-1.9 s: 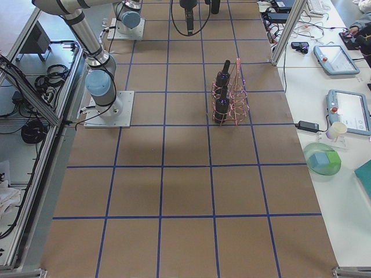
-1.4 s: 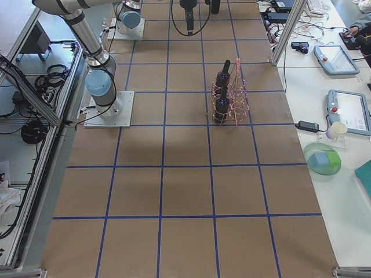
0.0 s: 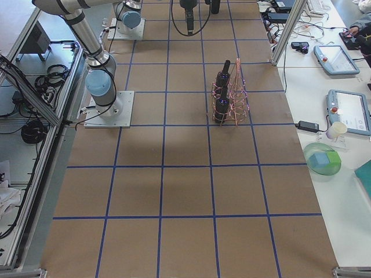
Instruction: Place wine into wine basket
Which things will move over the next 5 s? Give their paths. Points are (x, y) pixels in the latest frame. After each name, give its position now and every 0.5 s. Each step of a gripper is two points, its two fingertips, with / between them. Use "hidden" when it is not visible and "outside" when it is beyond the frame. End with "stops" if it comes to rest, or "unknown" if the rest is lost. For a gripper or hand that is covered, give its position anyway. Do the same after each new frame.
dark wine bottle: (215, 2) (215, 2) (214, 2) (214, 4) (212, 8) (204, 24) (196, 37) (193, 38) (190, 38) (188, 38) (187, 39)
robot's left gripper: outside outside outside outside outside (202, 13)/(203, 15) (195, 21)/(196, 24) (192, 23)/(192, 26) (189, 23)/(190, 25) (189, 24)/(189, 27) (188, 20)/(189, 26)

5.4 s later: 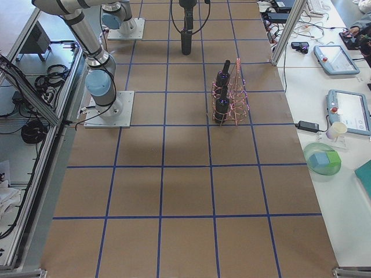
dark wine bottle: (186, 39) (186, 39) (186, 39) (186, 39) (186, 39) (186, 39) (186, 39) (186, 39) (186, 39) (188, 41) (192, 44)
robot's left gripper: (190, 7)/(191, 14) outside outside stops
robot's right gripper: (189, 24)/(190, 35) (189, 24)/(190, 35) (192, 24)/(193, 35) (194, 11)/(196, 20) (189, 12)/(190, 20) (187, 19)/(188, 27) (186, 23)/(187, 29) (186, 25)/(187, 29) (186, 25)/(186, 29) (186, 25)/(186, 28) (188, 22)/(188, 25)

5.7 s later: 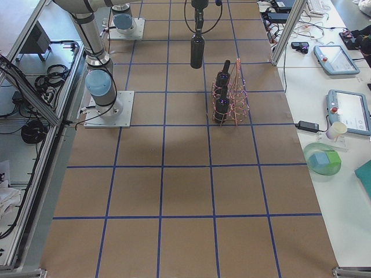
dark wine bottle: (198, 49) (203, 63) (217, 72) (223, 77) (226, 81) (225, 86) (224, 90) stops
robot's right gripper: (197, 31)/(198, 34) (204, 45)/(205, 49) (218, 52)/(218, 56) (228, 58)/(229, 62) (228, 62)/(229, 67) (226, 67)/(227, 72) (225, 75)/(226, 80) (224, 75)/(225, 80) (210, 52)/(211, 64) (194, 29)/(194, 39) (197, 26)/(197, 36)

